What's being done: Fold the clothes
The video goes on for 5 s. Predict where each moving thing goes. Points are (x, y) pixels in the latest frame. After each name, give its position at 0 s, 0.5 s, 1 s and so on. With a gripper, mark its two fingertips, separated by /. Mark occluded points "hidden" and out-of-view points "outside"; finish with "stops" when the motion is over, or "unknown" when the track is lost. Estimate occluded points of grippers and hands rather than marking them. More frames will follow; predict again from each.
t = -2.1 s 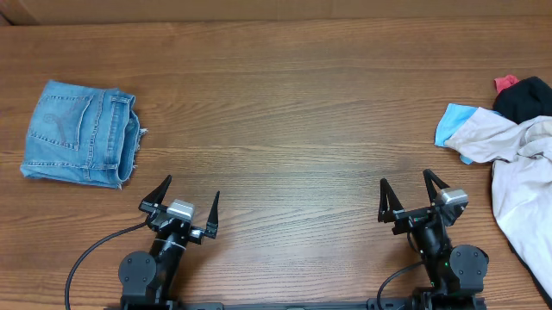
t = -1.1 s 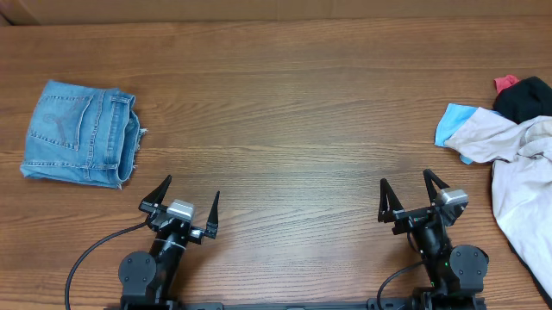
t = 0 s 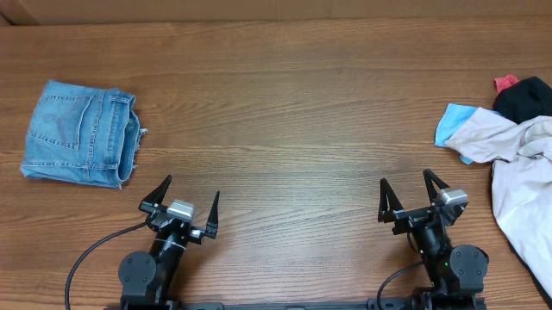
beige shorts: (524, 174) (524, 174) (524, 174) (524, 174) (524, 174) (524, 174) (524, 174) (524, 174) (524, 174) (485, 174) (446, 174)
robot's left gripper: (172, 177)/(217, 192) (172, 177)/(217, 192) (172, 177)/(217, 192) (172, 177)/(217, 192) (178, 177)/(222, 194) (175, 170)/(223, 194) (156, 108)/(208, 122) (174, 106)/(220, 113) (175, 107)/(220, 113) (175, 107)/(220, 113) (180, 105)/(224, 111)
robot's right gripper: (383, 180)/(424, 171) (383, 180)/(424, 171) (383, 180)/(424, 171) (383, 180)/(424, 171) (384, 179)/(426, 171) (385, 181)/(425, 162) (395, 127)/(436, 132) (470, 77)/(503, 108) (461, 120)/(482, 143) (492, 82)/(492, 82) (344, 76)/(347, 76)

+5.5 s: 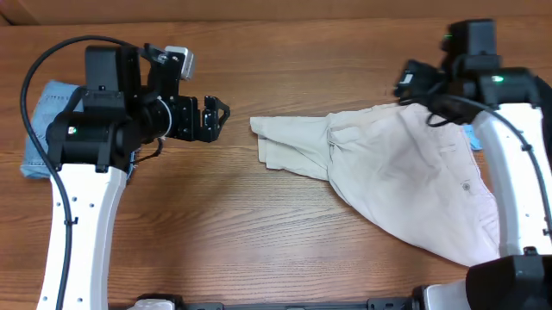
beige shorts: (407, 174) (407, 174) (405, 173) (390, 173) (354, 191) (354, 191) (354, 191) (329, 190) (311, 189) (305, 188) (325, 157)
robot's left gripper: (184, 104)/(228, 111) (230, 123)/(270, 134) (213, 108)/(256, 119) (185, 77)/(233, 85) (183, 79)/(231, 87) (220, 107)/(247, 111) (243, 137)/(257, 138) (231, 106)/(231, 106) (197, 121)/(213, 124) (175, 122)/(198, 123) (200, 92)/(217, 91)
robot's right gripper: (397, 85)/(435, 103) (397, 109)/(422, 117) (392, 127)/(392, 127) (290, 204)/(295, 198) (338, 118)/(377, 116) (372, 115)/(380, 119) (363, 117)/(382, 124) (364, 120)/(382, 127) (361, 106)/(385, 114) (373, 97)/(384, 101) (416, 46)/(416, 46)

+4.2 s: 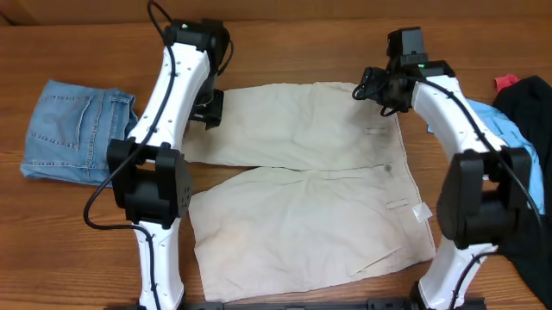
beige shorts: (305, 189) (305, 187) (338, 137) (338, 137) (338, 137) (338, 137) (338, 138) (338, 139) (334, 142) (331, 145) (333, 149)
robot's left gripper: (182, 124)/(207, 128) (188, 113)/(205, 112) (201, 92)/(223, 91) (205, 99)/(223, 99) (225, 151)/(246, 153) (241, 232)/(260, 232) (254, 252)/(264, 251) (237, 260)/(263, 258) (253, 259)/(254, 259) (226, 250)/(227, 250) (226, 249)/(226, 249)
robot's right gripper: (363, 89)/(389, 98) (380, 92)/(381, 93) (411, 56)/(433, 66) (461, 81)/(491, 105) (445, 153)/(474, 184) (435, 195)/(453, 227) (434, 190)/(451, 222) (434, 187)/(451, 219) (435, 186)/(451, 217) (413, 195)/(430, 222) (430, 204)/(445, 234)

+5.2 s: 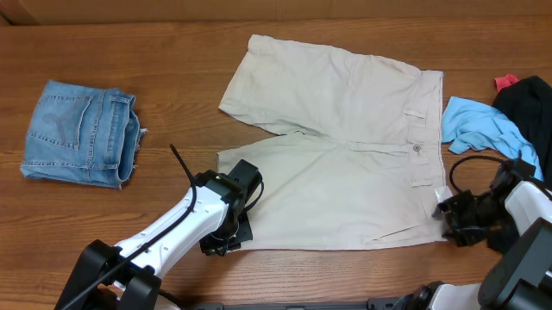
beige shorts: (335, 152) (335, 148) (340, 141) (347, 136) (353, 132) (355, 131) (343, 132) (311, 136) (295, 139) stops
robot's left gripper: (226, 249)/(227, 249) (223, 250)/(223, 250) (207, 230)/(208, 230) (202, 178)/(202, 178) (237, 103)/(238, 103) (211, 111)/(252, 112) (238, 153)/(268, 151) (224, 158)/(225, 157) (192, 152)/(193, 152) (185, 139)/(200, 133) (248, 114)/(248, 115)
robot's right gripper: (434, 216)/(445, 236) (443, 214)/(443, 214) (469, 180)/(469, 180) (504, 153)/(504, 153) (481, 88)/(482, 88) (468, 90)/(486, 115) (457, 121)/(477, 147) (456, 127)/(472, 146) (369, 151)/(370, 151) (386, 158)/(386, 158) (386, 158)/(386, 158)

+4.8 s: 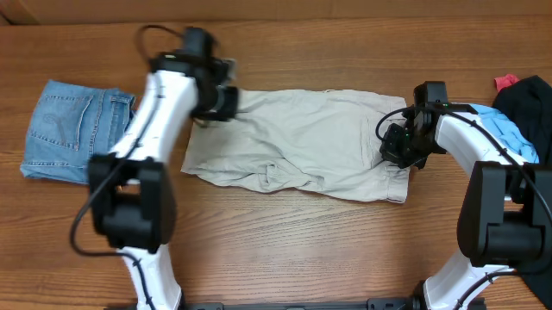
beige shorts: (298, 142) (297, 142) (297, 142) (304, 144) (307, 145) (311, 149) (275, 154) (245, 151) (228, 150) stops
robot's left gripper: (235, 115)/(235, 115) (222, 92)/(228, 92) (158, 76)/(188, 70) (181, 137)/(211, 126) (199, 143)/(223, 130) (239, 134)/(240, 134) (182, 127)/(182, 127) (204, 108)/(208, 108) (245, 131)/(283, 138) (204, 99)/(207, 98) (200, 139)/(205, 138)
robot's right gripper: (386, 158)/(386, 158) (386, 158)/(386, 159) (388, 161)/(390, 162) (380, 156)/(399, 166) (380, 156)/(400, 166) (380, 156)/(400, 166) (374, 163)/(393, 174) (375, 162)/(396, 174) (376, 164)/(395, 175) (329, 143)/(338, 143) (229, 185)/(239, 182)

